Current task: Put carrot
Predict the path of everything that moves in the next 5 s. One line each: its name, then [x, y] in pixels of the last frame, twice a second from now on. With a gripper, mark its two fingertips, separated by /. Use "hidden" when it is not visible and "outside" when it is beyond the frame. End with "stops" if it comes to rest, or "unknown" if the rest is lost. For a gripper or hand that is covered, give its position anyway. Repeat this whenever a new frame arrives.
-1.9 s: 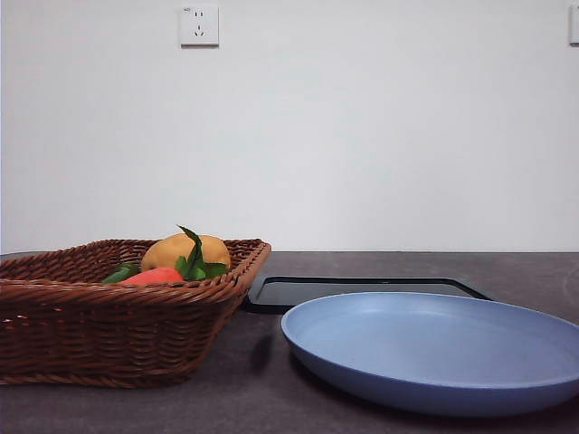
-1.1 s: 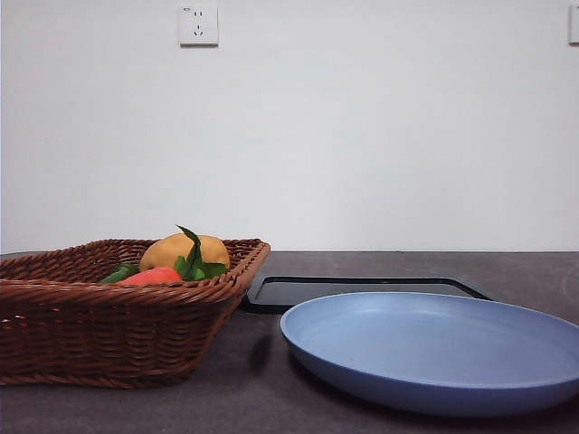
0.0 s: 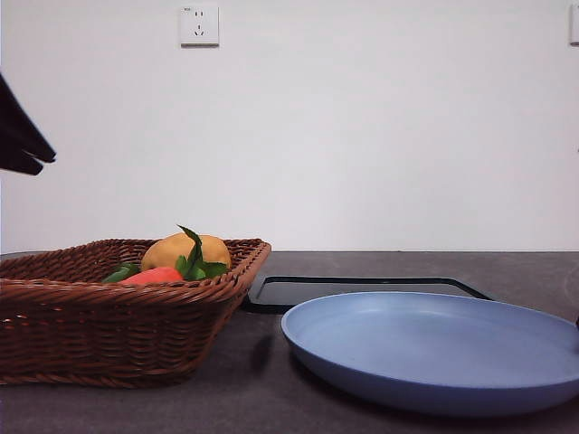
toy carrot with green leaves: [152, 280] [152, 280] [152, 280] [152, 280] [149, 274] [301, 44] [378, 108] [412, 177] [440, 198] [417, 227] [400, 265]
blue plate: [445, 351] [454, 346] [439, 283] [440, 255] [440, 250] [466, 304] [474, 264] [451, 239] [426, 227] [400, 240] [386, 277]
left gripper: [54, 157]/[41, 170] [73, 144]/[43, 175] [118, 157]/[85, 175] [147, 275]/[126, 273] [152, 285]/[138, 280] outside [432, 142]/[405, 150] [438, 138]/[406, 149] [413, 118]/[375, 135] outside outside
right gripper: outside [573, 359]/[577, 371] [555, 306]/[565, 320] [552, 277]/[562, 291] [551, 272]/[561, 286] outside outside [568, 231]/[577, 244] [559, 213]/[568, 227] [495, 229]/[502, 236] [468, 268]/[475, 273]

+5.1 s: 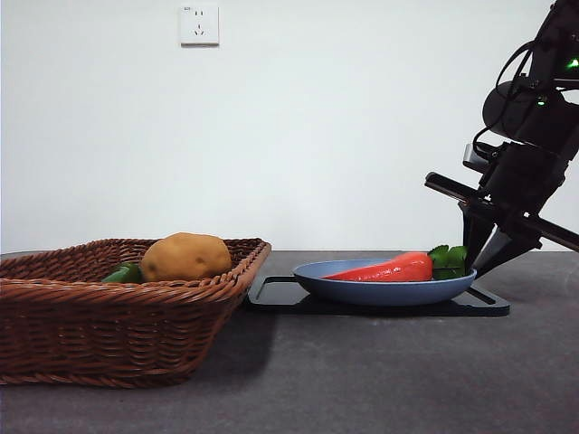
toy carrot with green leaves: [398, 270] [392, 270] [387, 269] stops
right gripper: [466, 273]/[472, 278] [475, 219]/[483, 223] [520, 55]/[526, 58] outside [531, 57]/[535, 63] [531, 64]/[535, 71] stops

